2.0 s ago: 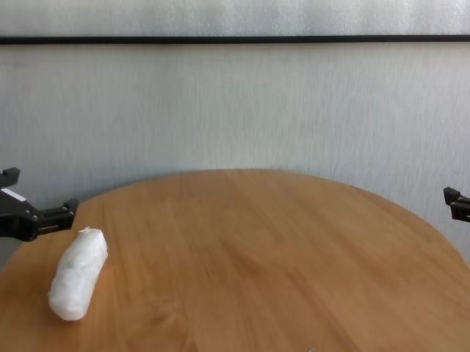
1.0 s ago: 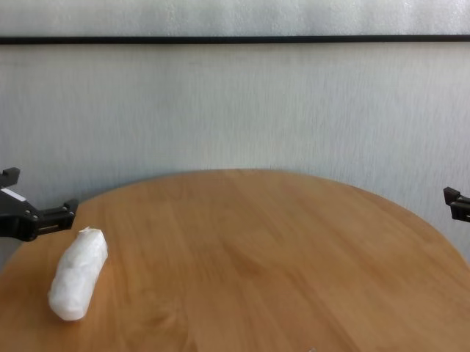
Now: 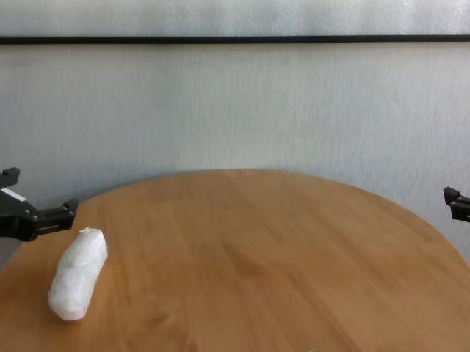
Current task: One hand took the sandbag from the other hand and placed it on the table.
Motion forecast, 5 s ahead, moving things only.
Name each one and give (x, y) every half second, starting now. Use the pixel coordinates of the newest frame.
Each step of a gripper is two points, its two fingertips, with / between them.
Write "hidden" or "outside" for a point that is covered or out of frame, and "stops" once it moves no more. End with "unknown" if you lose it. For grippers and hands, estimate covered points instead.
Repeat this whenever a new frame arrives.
robot's left gripper: (19, 161)/(75, 190) (19, 161)/(75, 190) (21, 161)/(77, 189) (22, 177)/(80, 199) (25, 209)/(85, 222) (36, 227)/(97, 239) (42, 244)/(101, 257) (40, 255)/(100, 266) (43, 260)/(102, 272) (45, 266)/(103, 278) (45, 270)/(103, 283)

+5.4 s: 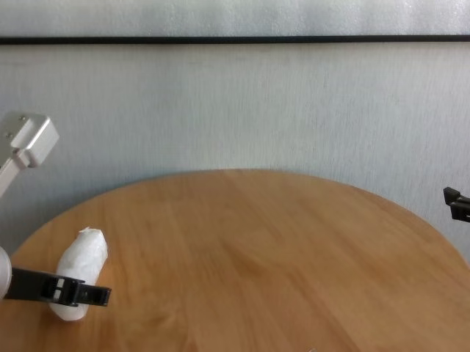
white plastic-wrapped sandbag: (79, 274) (79, 274) (79, 274) (83, 275) (87, 275) (87, 275) (87, 275) (87, 275) (87, 275) (93, 273) (110, 253)
robot's left gripper: (47, 270)/(105, 282) (49, 268)/(107, 281) (51, 269)/(105, 281) (59, 270)/(98, 279) (64, 272)/(91, 278) (66, 272)/(89, 277) (66, 272)/(88, 277) (66, 272)/(88, 277) (67, 272)/(89, 277) (74, 269)/(96, 274) (98, 246)/(119, 252)

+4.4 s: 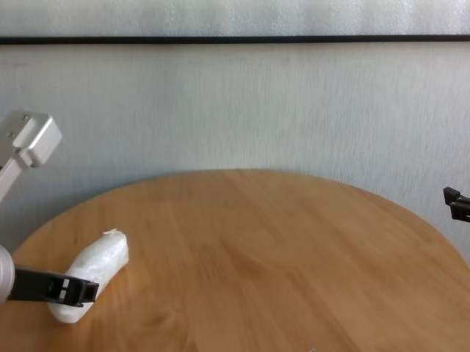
white plastic-wrapped sandbag: (90, 276) (103, 257) (138, 233) (171, 210) (207, 193) (240, 182) (267, 177) (281, 174) (272, 169) stops
robot's left gripper: (72, 271)/(94, 276) (92, 252)/(113, 257) (125, 227)/(144, 234) (152, 205)/(170, 212) (186, 188)/(204, 196) (219, 178)/(237, 187) (248, 174)/(266, 184) (256, 170)/(274, 180) (247, 164)/(265, 173) stops

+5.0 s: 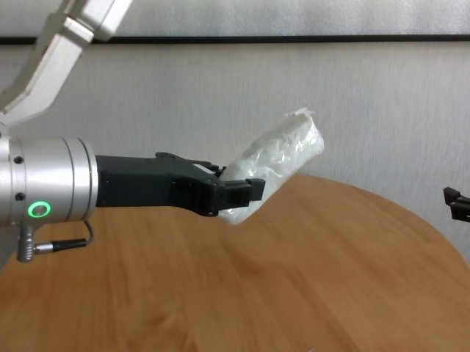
robot's right gripper: (441, 195)/outside (433, 195)/outside (423, 180)/outside (408, 158)/(458, 154) (394, 137)/(437, 144) (386, 126)/(420, 147) (365, 121)/(391, 156) (352, 111)/(372, 156) (334, 112)/(352, 158) (310, 113)/(329, 160) (296, 117)/(315, 164)

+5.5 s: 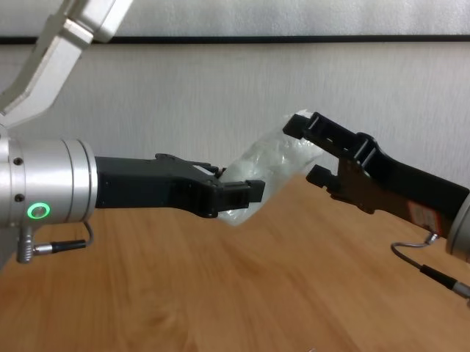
robot's right gripper: (283, 116)/(301, 163) (275, 115)/(294, 162) (273, 115)/(293, 162) (270, 116)/(291, 162) (269, 118)/(289, 164) (269, 118)/(290, 164) (269, 120)/(289, 162) (271, 126)/(286, 157) (273, 128)/(285, 154) (275, 130)/(286, 155) (276, 132)/(287, 157)

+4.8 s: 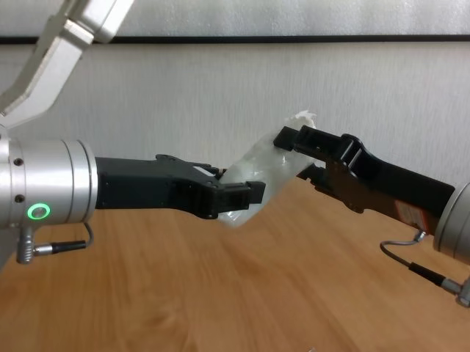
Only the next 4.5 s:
white plastic-wrapped sandbag: (270, 169) (271, 170) (274, 166) (280, 164) (289, 164) (301, 165) (316, 167) (323, 166) (328, 164) (339, 162)
robot's left gripper: (245, 164)/(263, 174) (242, 162)/(268, 176) (235, 159)/(276, 180) (229, 156)/(277, 180) (219, 149)/(268, 171) (203, 141)/(253, 160) (186, 140)/(237, 156) (167, 139)/(218, 154) (152, 139)/(205, 153) (139, 139)/(193, 152)
robot's right gripper: (275, 132)/(286, 157) (278, 131)/(289, 156) (282, 128)/(294, 153) (288, 125)/(300, 150) (297, 127)/(310, 150) (313, 131)/(326, 154) (326, 132)/(339, 154) (333, 130)/(346, 152) (340, 129)/(352, 152) (349, 129)/(362, 151)

